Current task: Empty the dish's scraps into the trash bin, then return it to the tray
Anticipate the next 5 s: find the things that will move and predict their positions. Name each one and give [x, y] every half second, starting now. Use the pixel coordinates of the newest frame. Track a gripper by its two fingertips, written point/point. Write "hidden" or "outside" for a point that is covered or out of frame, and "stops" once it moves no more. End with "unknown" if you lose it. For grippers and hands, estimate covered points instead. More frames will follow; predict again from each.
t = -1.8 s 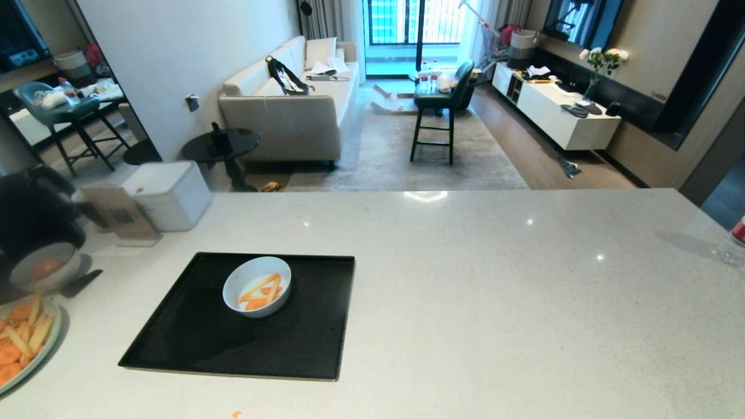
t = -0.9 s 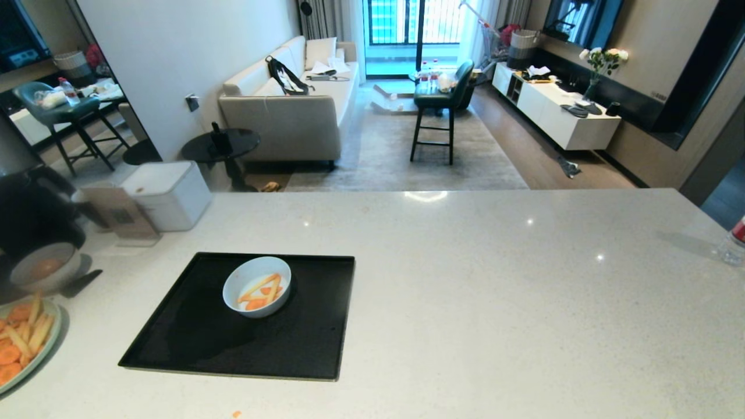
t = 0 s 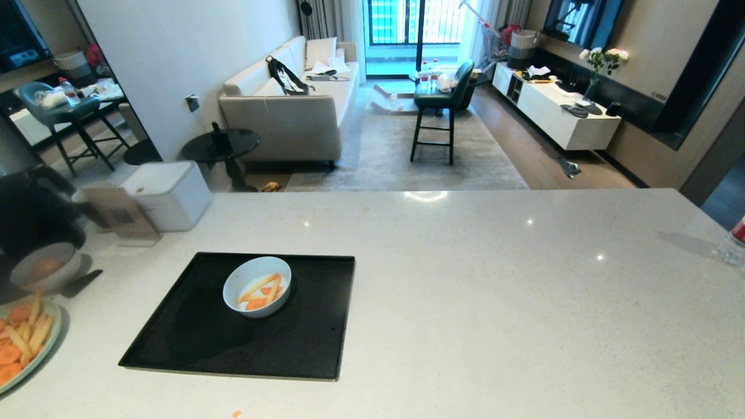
light blue bowl with food scraps: [257, 286] [257, 286] [257, 286] [257, 286] [257, 286] [257, 286] [257, 286] [256, 287] [254, 285] [248, 284] [241, 282]
robot's left gripper: outside [61, 295]/[64, 295] [165, 245]/[170, 246] [179, 261]/[213, 272] [182, 260]/[226, 275] [181, 266]/[229, 282] [192, 269]/[240, 287] [201, 266]/[247, 284] [201, 269]/[247, 286] [210, 277]/[236, 286] [214, 287]/[218, 288]

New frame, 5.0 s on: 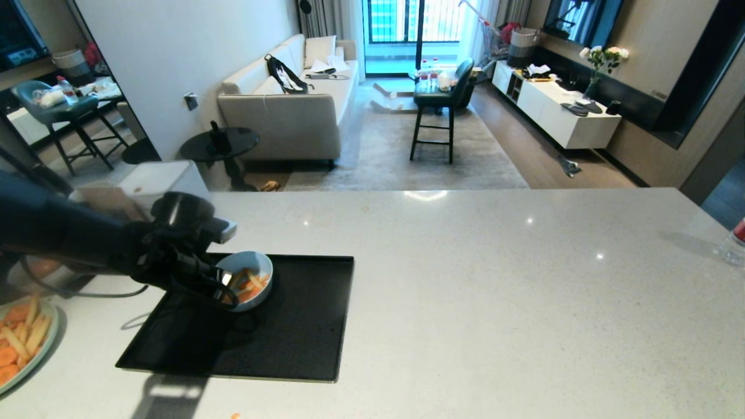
light blue bowl with food scraps: [241, 282] [221, 300] [202, 318] [181, 339] [155, 372] hidden hidden hidden hidden hidden hidden
robot's left gripper: [214, 287]/[218, 288] [195, 302]/[198, 303] [173, 310]/[176, 310] [146, 339]/[149, 338] [122, 367]/[126, 366] outside outside outside outside outside outside

